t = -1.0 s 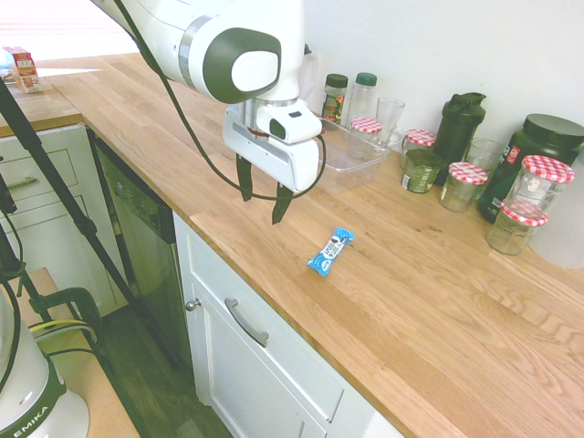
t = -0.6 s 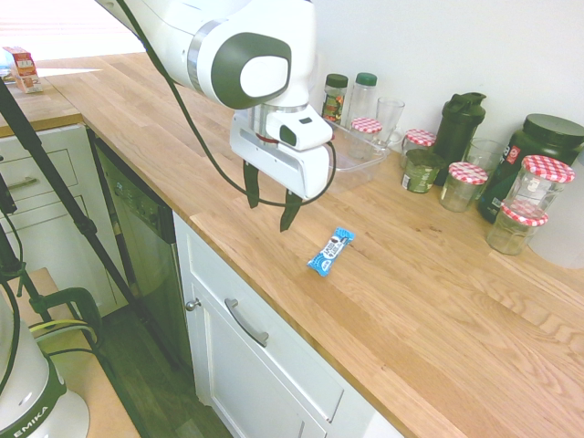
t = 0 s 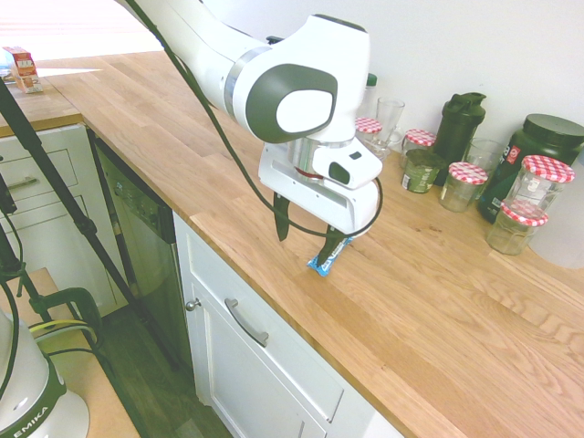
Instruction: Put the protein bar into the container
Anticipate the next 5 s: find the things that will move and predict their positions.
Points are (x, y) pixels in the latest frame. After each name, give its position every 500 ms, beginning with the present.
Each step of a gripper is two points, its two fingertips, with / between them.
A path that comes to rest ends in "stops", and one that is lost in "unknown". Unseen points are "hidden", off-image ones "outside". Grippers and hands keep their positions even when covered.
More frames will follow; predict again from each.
blue protein bar: (330, 252) (330, 252) (330, 252) (330, 252) (323, 238) (312, 218) (286, 165) (280, 125) (287, 112) (295, 124) (300, 137)
gripper: (322, 262)/(287, 238) (340, 267)/(303, 246) (343, 271)/(306, 250) (350, 262)/(320, 247) (338, 253)/(325, 247) (325, 241)/(317, 237) (288, 171)/(281, 168) (286, 122)/(279, 119) (288, 113)/(283, 111) (298, 128)/(292, 126) (303, 138)/(298, 136)

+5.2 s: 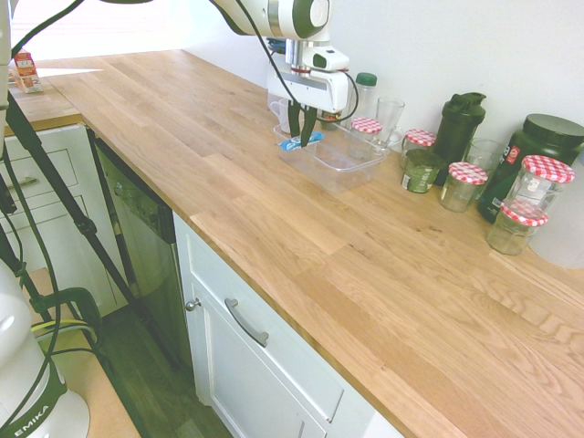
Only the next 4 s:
blue protein bar: (301, 141) (301, 142) (311, 136) (314, 140) (315, 145) (317, 148) (318, 150) (319, 152) (321, 158)
gripper: (304, 142)/(298, 140) (304, 144)/(298, 142) (315, 134)/(309, 132) (316, 142)/(311, 140) (318, 146)/(313, 144) (321, 148)/(316, 146) (320, 148)/(315, 146) (322, 151)/(317, 149) (327, 152)/(319, 149)

